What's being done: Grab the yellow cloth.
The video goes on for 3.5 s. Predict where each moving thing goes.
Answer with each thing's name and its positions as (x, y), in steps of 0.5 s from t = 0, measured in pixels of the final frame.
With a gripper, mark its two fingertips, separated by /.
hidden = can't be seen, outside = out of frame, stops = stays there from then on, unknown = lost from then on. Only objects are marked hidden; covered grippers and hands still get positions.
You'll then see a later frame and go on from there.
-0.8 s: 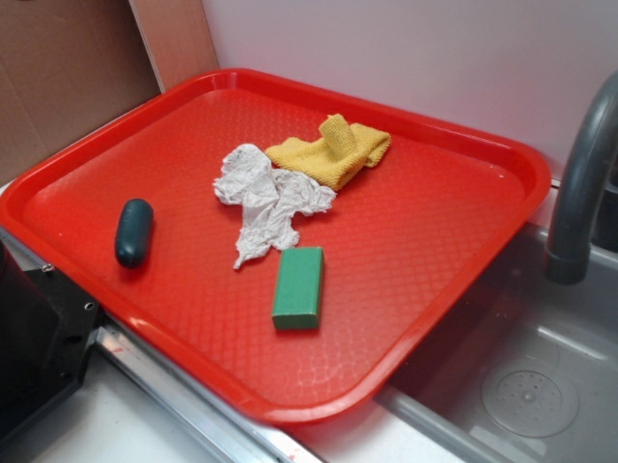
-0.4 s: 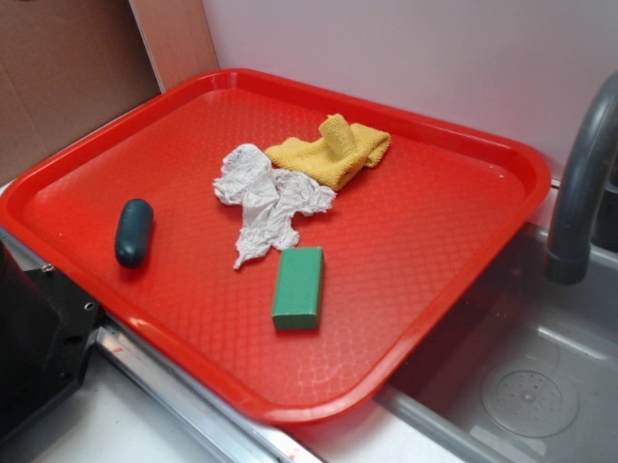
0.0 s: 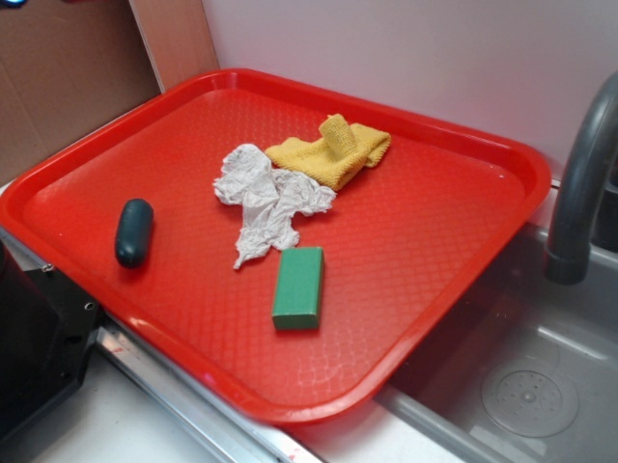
yellow cloth: (331, 152) (331, 152) (331, 152) (331, 153) (333, 154) (335, 154) (312, 110) (250, 38)
robot's right gripper: (32, 12)/(107, 5) (152, 34)/(234, 18) (250, 71)/(331, 46) (301, 145)/(374, 128) (324, 170)/(391, 157) (336, 166)/(379, 157) (326, 131)/(352, 130) (273, 30)/(297, 30)

